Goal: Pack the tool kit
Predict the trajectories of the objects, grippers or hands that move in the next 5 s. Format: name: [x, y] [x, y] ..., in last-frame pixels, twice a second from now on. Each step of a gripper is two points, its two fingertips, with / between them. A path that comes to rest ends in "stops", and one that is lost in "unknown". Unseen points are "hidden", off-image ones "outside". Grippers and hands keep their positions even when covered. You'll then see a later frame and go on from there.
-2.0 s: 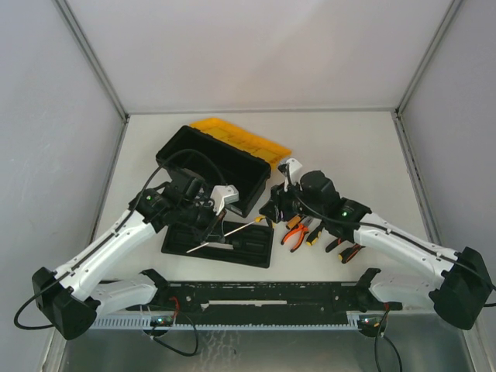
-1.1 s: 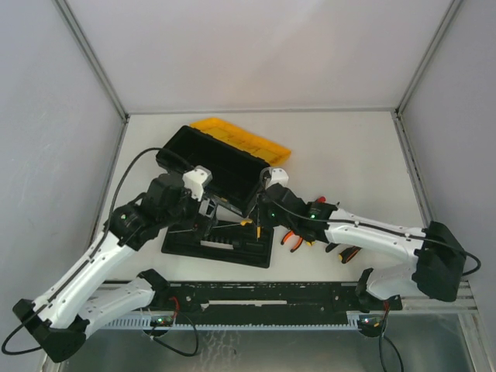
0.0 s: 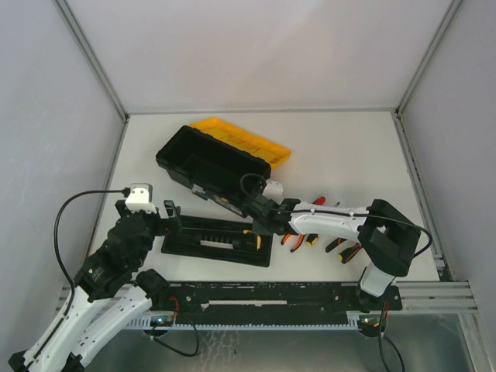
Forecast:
yellow and black T-handle wrench: [222, 233] [222, 233] [221, 233] [221, 228] [222, 222] [222, 223] [222, 227] [222, 227] [218, 233] [215, 236] [215, 236]
black tool tray: [218, 241] [217, 241] [217, 240] [218, 235] [218, 229] [219, 229] [219, 229] [219, 229] [212, 234] [208, 237] [208, 237]
robot's left gripper: [148, 207]/[178, 207] [148, 207]/[179, 207] [149, 207]/[180, 207] [150, 207]/[180, 207] [150, 207]/[180, 207] [151, 207]/[181, 207] [151, 208]/[181, 207] [165, 224]/[189, 214] [186, 229]/[204, 217] [175, 228]/[194, 215] [154, 224]/[174, 210]
robot's right gripper: [257, 228]/[259, 228] [251, 229]/[261, 230] [249, 231]/[256, 232] [248, 232]/[255, 233] [250, 233]/[251, 233] [250, 240]/[251, 240] [247, 238]/[253, 240] [252, 232]/[268, 229] [239, 257]/[252, 250] [280, 216]/[298, 216] [319, 204]/[334, 211]

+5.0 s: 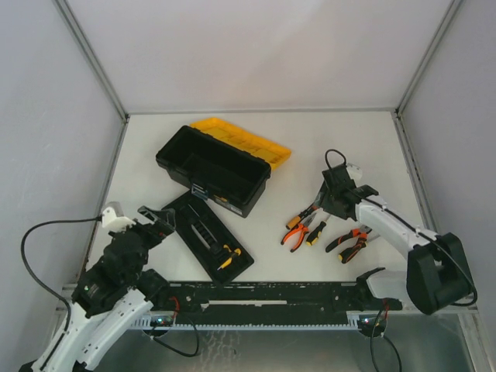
red-handled screwdriver: [306, 213] [308, 212] [308, 210] [304, 203] [276, 202] [215, 216] hidden hidden hidden [187, 231] [187, 231]
robot's left gripper: [151, 224]/[171, 210] [138, 225]/[161, 212] [137, 225]/[161, 213] [137, 225]/[162, 212] [130, 224]/[155, 211] [118, 229]/[144, 214] stops
robot's right gripper: [319, 205]/[334, 212] [312, 203]/[326, 209] [316, 202]/[320, 203] [317, 186]/[320, 187] [275, 186]/[278, 185] [199, 210]/[202, 208] [173, 215]/[175, 212] [174, 213]/[177, 211] [176, 212]/[179, 210] [173, 213]/[178, 209] [221, 191]/[232, 185]

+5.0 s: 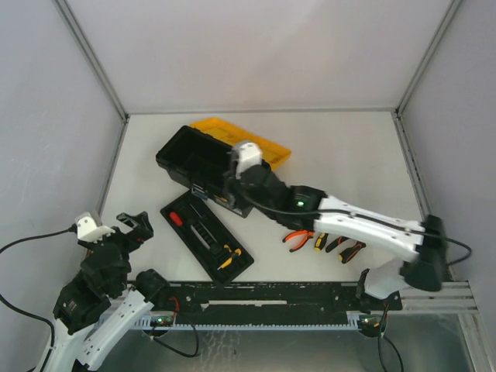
orange-handled screwdriver: hidden hidden hidden [298, 212] [297, 210] [289, 205] [270, 199] [226, 232] [208, 250] [208, 254] [207, 256]
robot's right gripper: [226, 190]/[238, 185] [312, 208]/[326, 210] [310, 216]/[323, 219] [292, 208]/[305, 212] [292, 213]/[296, 215] [294, 205]/[296, 205] [271, 205]/[273, 204] [225, 241]/[226, 240] [210, 256]/[211, 255] [213, 259]/[214, 258] [208, 262]/[213, 259]

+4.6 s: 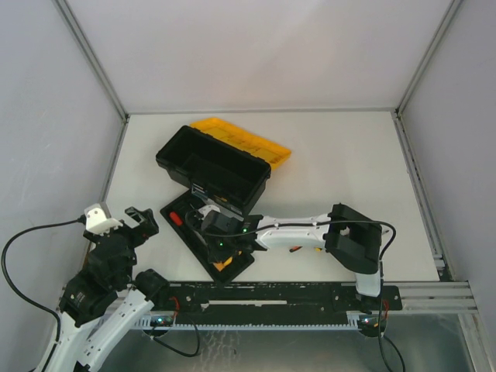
robot's right gripper: [213, 260]/[214, 259] [208, 263]/[213, 259] [210, 263]/[212, 261] [209, 265]/[215, 260] [211, 268]/[217, 263] [211, 264]/[214, 262] [209, 258]/[212, 256] [206, 256]/[208, 254] [210, 260]/[212, 259] [210, 261]/[213, 259] [218, 250]/[236, 244]

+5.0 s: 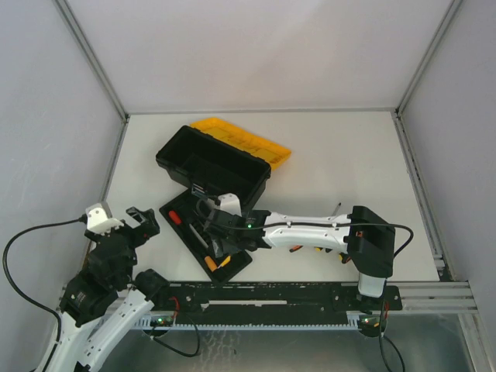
robot's right gripper: [219, 250]/[237, 245] [221, 252]/[236, 252] [224, 255]/[236, 257] [226, 256]/[234, 257] [228, 254]/[232, 255] [234, 259]/[239, 261] [228, 259]/[236, 260] [258, 228]/[277, 229] [315, 216]/[333, 222] [346, 233]/[360, 245] [358, 240]/[369, 252]

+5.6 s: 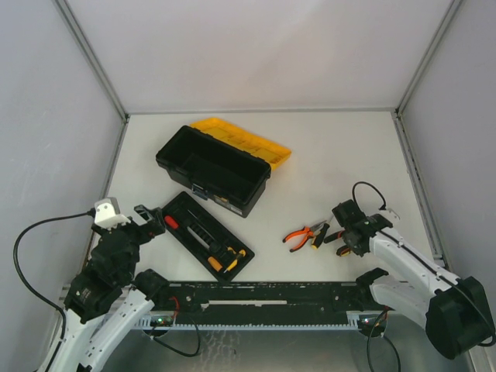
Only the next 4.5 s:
black and orange combination pliers: [351, 236] [346, 230] [333, 210] [248, 167] [232, 165] [218, 179] stops
robot's right gripper: [354, 243]/[357, 246] [352, 237]/[354, 240] [341, 214]/[344, 216] [258, 162]/[261, 160] [233, 158]/[235, 155] [221, 177]/[222, 174] [218, 172]/[227, 161] [272, 155]/[290, 155] [288, 226]/[302, 231] [292, 238]/[302, 244]

